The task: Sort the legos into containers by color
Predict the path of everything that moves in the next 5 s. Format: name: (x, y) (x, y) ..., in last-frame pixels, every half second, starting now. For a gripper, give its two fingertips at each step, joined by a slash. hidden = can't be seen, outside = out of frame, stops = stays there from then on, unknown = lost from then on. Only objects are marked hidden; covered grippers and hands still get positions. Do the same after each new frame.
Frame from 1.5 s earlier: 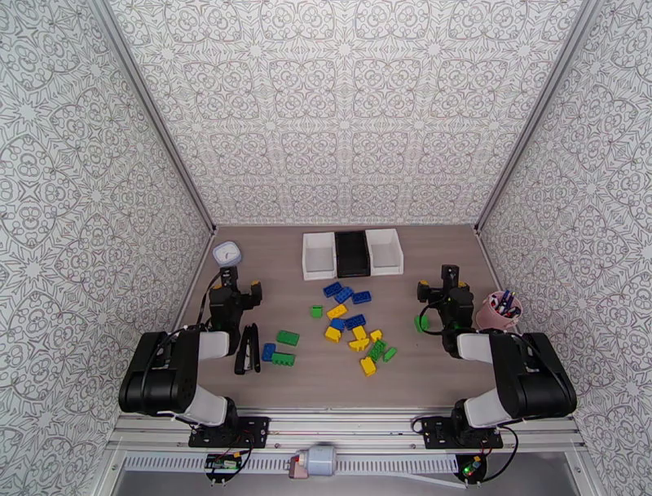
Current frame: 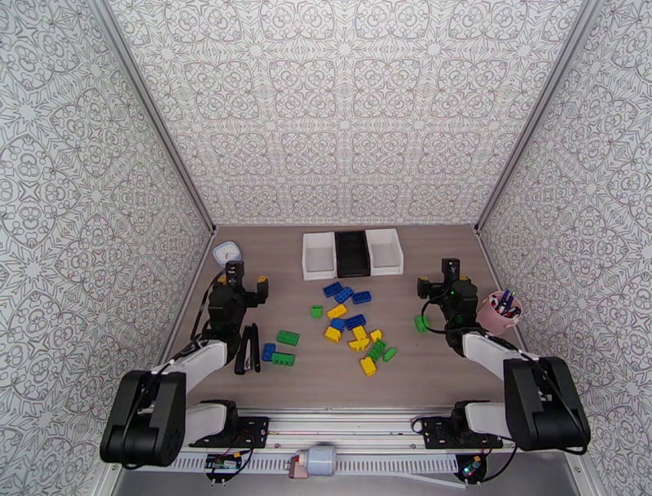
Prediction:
green curved lego: (422, 324) (422, 324) (422, 324) (422, 324) hidden hidden hidden hidden hidden (375, 250) (375, 250)
left gripper: (222, 278)/(263, 277) (266, 288)/(295, 300) (310, 299)/(327, 323) (328, 302)/(341, 331) (331, 298)/(345, 326) (333, 288)/(350, 313) (330, 285)/(349, 309) (321, 298)/(338, 325) (314, 302)/(332, 330) (309, 304)/(328, 333) (307, 302)/(326, 331)
right gripper: (424, 278)/(466, 277) (416, 297)/(455, 296) (409, 317)/(444, 315) (407, 321)/(434, 318) (409, 310)/(425, 308) (398, 281)/(410, 280) (377, 267)/(394, 265) (356, 290)/(384, 287) (352, 297)/(379, 292) (352, 299)/(376, 294) (354, 299)/(373, 294)

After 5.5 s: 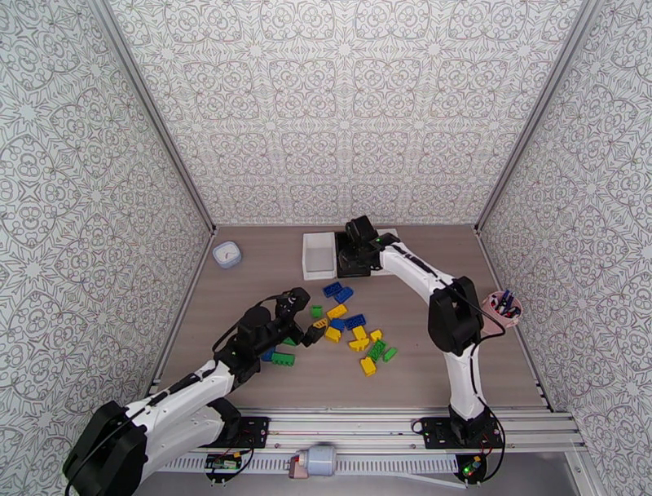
yellow sloped lego: (360, 333) (360, 333) (360, 333) (360, 333) hidden hidden hidden hidden hidden hidden (318, 267)
left gripper: (304, 295)/(327, 321) (306, 294)/(328, 319) (307, 299)/(329, 329) (305, 304)/(326, 342) (304, 304)/(325, 344) (303, 306)/(326, 346) (302, 308)/(327, 347) (301, 310)/(328, 349) (296, 307)/(325, 342) (287, 303)/(319, 330) (280, 301)/(313, 314)
right gripper: (346, 262)/(365, 257) (346, 260)/(367, 255) (352, 310)/(383, 306) (349, 333)/(375, 328) (352, 336)/(367, 331) (346, 320)/(360, 315) (340, 304)/(352, 300) (333, 289)/(345, 285) (320, 263)/(332, 260) (319, 258)/(335, 255) (326, 268)/(351, 266)

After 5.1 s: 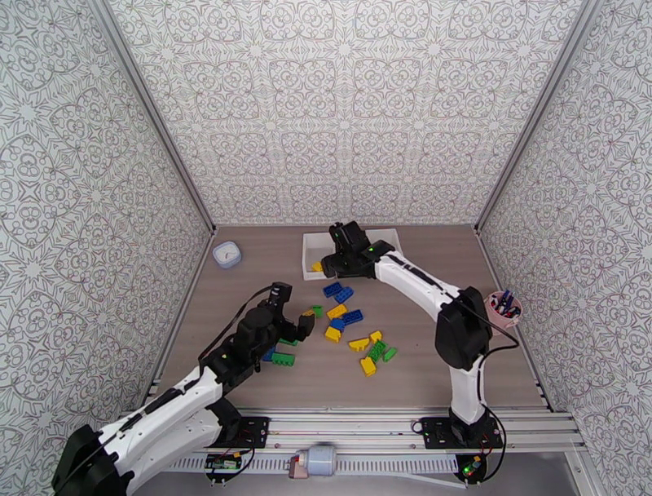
small green square lego: (317, 311) (317, 311) (317, 311) hidden hidden hidden hidden hidden (383, 263) stops
left gripper: (279, 300)/(312, 311) (283, 299)/(315, 302) (301, 308)/(327, 308) (308, 307)/(328, 307) (313, 305)/(329, 305) (329, 288)/(341, 288) (357, 260)/(369, 261) (363, 253)/(378, 256) (341, 264)/(366, 270) (318, 292)/(346, 302) (320, 294)/(342, 315)
right gripper: (327, 269)/(354, 268) (343, 293)/(372, 292) (360, 301)/(388, 301) (367, 299)/(396, 299) (373, 297)/(402, 298) (384, 295)/(413, 296) (391, 293)/(420, 296) (389, 293)/(418, 295) (382, 295)/(412, 296) (360, 311)/(386, 307) (359, 317)/(376, 312)

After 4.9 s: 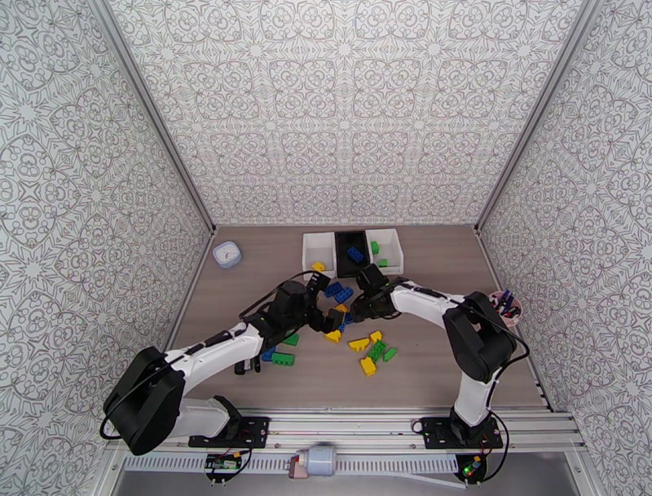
blue rectangular lego: (351, 317) (363, 313) (366, 313) (366, 312) hidden hidden (349, 264) hidden hidden hidden hidden
left gripper: (319, 295)/(341, 314) (324, 293)/(344, 319) (324, 296)/(342, 325) (318, 297)/(338, 326) (311, 293)/(334, 318) (304, 289)/(330, 310) (295, 288)/(325, 308) (285, 293)/(317, 311) (286, 295)/(316, 316) (289, 295)/(318, 317) (293, 293)/(321, 314)
right gripper: (357, 318)/(374, 312) (360, 314)/(381, 309) (355, 315)/(380, 309) (353, 307)/(374, 301) (349, 280)/(369, 274) (343, 261)/(365, 256) (336, 268)/(361, 263) (330, 293)/(354, 285) (332, 303)/(353, 292) (337, 294)/(355, 284) (345, 264)/(363, 255)

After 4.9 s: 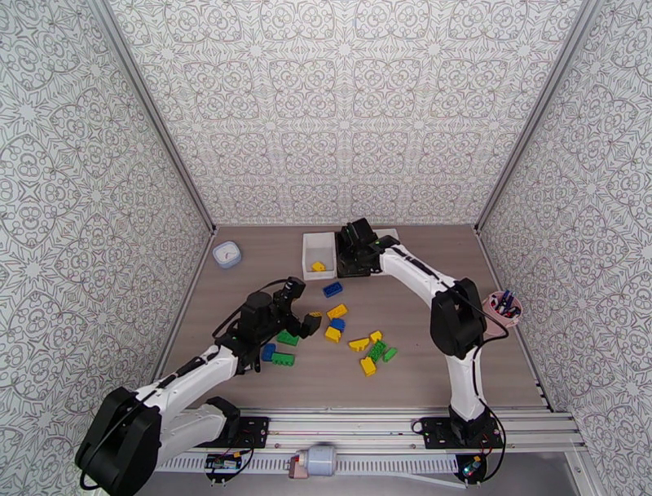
yellow rectangular lego: (337, 311) (337, 311) (337, 311) (337, 311) hidden hidden hidden hidden hidden (320, 251) (320, 251)
left gripper: (292, 293)/(321, 314) (294, 291)/(322, 312) (292, 293)/(320, 315) (290, 298)/(317, 322) (289, 303)/(315, 329) (289, 303)/(315, 329) (290, 301)/(316, 326) (288, 297)/(317, 320) (287, 297)/(316, 319) (295, 300)/(319, 326) (308, 302)/(327, 334)
right gripper: (345, 266)/(363, 257) (342, 257)/(364, 248) (339, 273)/(363, 265) (333, 300)/(357, 291) (326, 319)/(348, 308) (329, 318)/(346, 308) (327, 308)/(344, 299) (315, 264)/(332, 255) (311, 261)/(334, 252) (343, 294)/(366, 285) (362, 329)/(384, 318)

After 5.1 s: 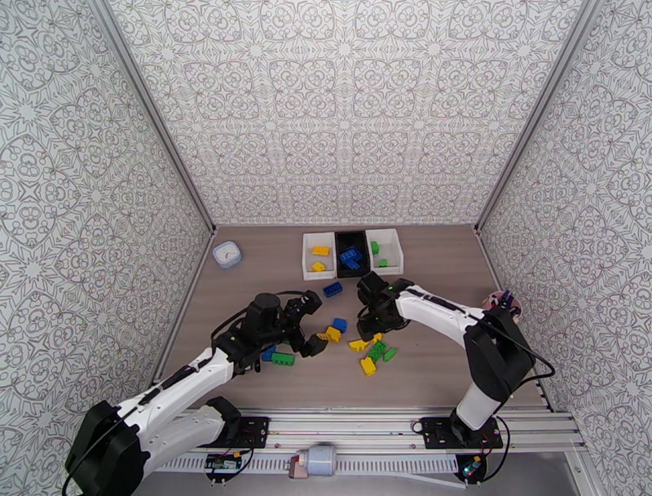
small yellow square lego: (376, 336) (376, 336) hidden hidden hidden hidden hidden hidden (326, 255) stops
left gripper: (311, 303)/(329, 336) (312, 303)/(329, 336) (312, 302)/(330, 335) (310, 301)/(329, 333) (298, 302)/(322, 329) (287, 302)/(316, 324) (283, 314)/(310, 329) (278, 326)/(305, 335) (278, 331)/(303, 336) (284, 323)/(307, 328) (290, 316)/(311, 320)
right gripper: (365, 336)/(387, 325) (365, 336)/(385, 327) (368, 337)/(383, 330) (367, 331)/(378, 324) (343, 294)/(355, 288) (320, 264)/(332, 257) (327, 271)/(344, 264) (333, 278)/(355, 271) (340, 279)/(365, 271) (348, 269)/(373, 261) (356, 259)/(380, 252)

